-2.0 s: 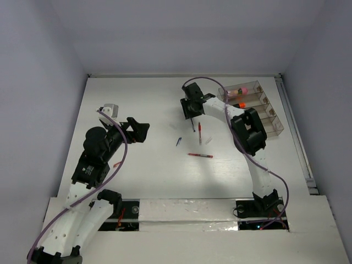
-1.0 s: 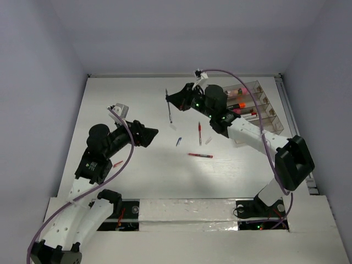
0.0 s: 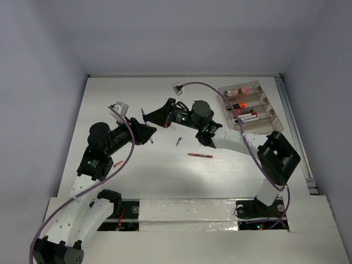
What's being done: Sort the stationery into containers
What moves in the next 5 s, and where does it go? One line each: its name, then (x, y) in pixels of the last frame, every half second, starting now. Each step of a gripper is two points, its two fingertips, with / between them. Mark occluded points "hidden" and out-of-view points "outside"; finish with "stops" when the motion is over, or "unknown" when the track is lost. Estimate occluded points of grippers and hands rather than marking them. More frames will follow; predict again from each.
blue pen: (147, 126) (147, 122) (147, 119) (146, 119) (145, 119) (147, 123) (147, 128) (147, 128) (147, 128) (150, 127) (151, 126)
blue pen cap: (179, 142) (179, 142) (179, 142) (179, 142) (179, 142) (179, 142) (179, 142) (178, 142) (178, 142) (170, 119) (151, 107)
robot's left gripper: (150, 126)/(155, 127) (150, 126)/(155, 127) (152, 126)/(153, 127) (151, 127)/(152, 128) (149, 127)/(150, 127) (151, 130)/(152, 131) (153, 135)/(154, 135) (152, 135)/(153, 136) (152, 135)/(153, 136) (155, 135)/(155, 135) (155, 134)/(156, 135)
robot's right gripper: (144, 116)/(144, 116) (144, 114)/(144, 114) (145, 109)/(145, 109) (149, 115)/(154, 111) (169, 122)/(169, 122) (175, 138)/(183, 136) (175, 140)/(183, 139) (176, 139)/(182, 138) (179, 138)/(179, 138) (171, 101)/(171, 101) (150, 95)/(150, 95)

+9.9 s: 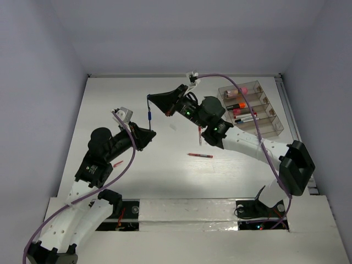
blue pen: (150, 124) (149, 124) (150, 124) (152, 123) (156, 125) (159, 127) (152, 108) (153, 119) (157, 125) stops
blue pen cap: (149, 102) (147, 103) (148, 104) (150, 107) (156, 110) (161, 112) (150, 92) (151, 102) (155, 109) stops
robot's left gripper: (154, 131)/(155, 132) (154, 131)/(155, 132) (153, 132)/(154, 132) (156, 130)/(157, 130) (157, 132)/(158, 132) (161, 135)/(162, 136) (155, 104)/(156, 104) (159, 127)/(159, 128) (161, 135)/(162, 135) stops
robot's right gripper: (150, 95)/(150, 95) (147, 97)/(147, 97) (148, 99)/(148, 99) (150, 103)/(150, 103) (154, 106)/(154, 106) (162, 111)/(162, 111) (159, 152)/(159, 152) (168, 128)/(173, 118) (156, 116)/(161, 105) (152, 114)/(154, 107) (151, 110)/(152, 109)

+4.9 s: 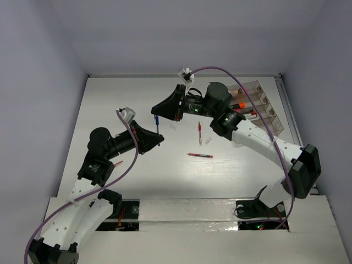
blue pen: (157, 127) (160, 128) (163, 129) (163, 128) (165, 122) (208, 109) (237, 116) (254, 126) (253, 129) stops
blue pen cap: (156, 112) (160, 113) (164, 113) (164, 112) (167, 107) (215, 98) (246, 108) (264, 120) hidden hidden hidden
robot's left gripper: (163, 136)/(163, 137) (164, 138)/(165, 139) (166, 138)/(167, 138) (166, 137)/(167, 137) (160, 126)/(168, 131) (149, 126)/(162, 135) (145, 134)/(159, 146) (144, 136)/(159, 149) (145, 136)/(160, 147) (149, 135)/(165, 144) (146, 122)/(164, 129)
robot's right gripper: (152, 110)/(152, 109) (155, 114)/(156, 114) (160, 113)/(160, 112) (160, 111)/(160, 110) (163, 107)/(163, 107) (212, 91)/(212, 91) (273, 103)/(274, 104) (269, 116)/(270, 117) (266, 113)/(273, 123) (216, 116)/(224, 117) (198, 127)/(206, 127)

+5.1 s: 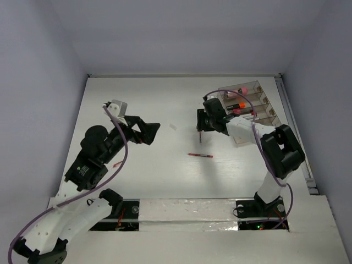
robot's left gripper: (140, 117)/(159, 123) (122, 109)/(145, 113) (115, 110)/(139, 112) (111, 102)/(135, 104) (112, 104)/(136, 106) (111, 106)/(136, 108) (116, 110)/(139, 112) (134, 117)/(154, 122) (153, 129)/(169, 136) stops
robot's right gripper: (198, 127)/(206, 126) (197, 128)/(205, 127) (160, 131)/(166, 125) (120, 163)/(121, 152) (116, 169)/(115, 157) (116, 167)/(116, 164) (127, 157)/(127, 157) (174, 104)/(174, 104) (211, 112)/(211, 112) (210, 120)/(214, 120) (201, 118)/(208, 117)

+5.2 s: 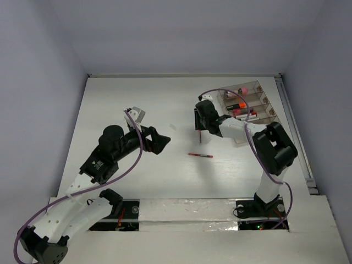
red pen with clear barrel: (200, 133) (197, 131) (179, 111) (161, 123) (155, 127) stops
robot's left gripper: (154, 130)/(170, 138) (154, 130)/(170, 138) (151, 128)/(167, 135) (150, 126)/(163, 130) (158, 129)/(162, 130) (159, 129)/(159, 130) stops
robot's right gripper: (198, 124)/(204, 123) (198, 126)/(198, 126) (178, 104)/(178, 104) (155, 118)/(155, 118) (150, 118)/(150, 118) (154, 117)/(154, 117) (158, 119)/(158, 118) (181, 105)/(184, 104) (205, 120)/(214, 119) (210, 121)/(215, 121) (211, 120)/(211, 120)

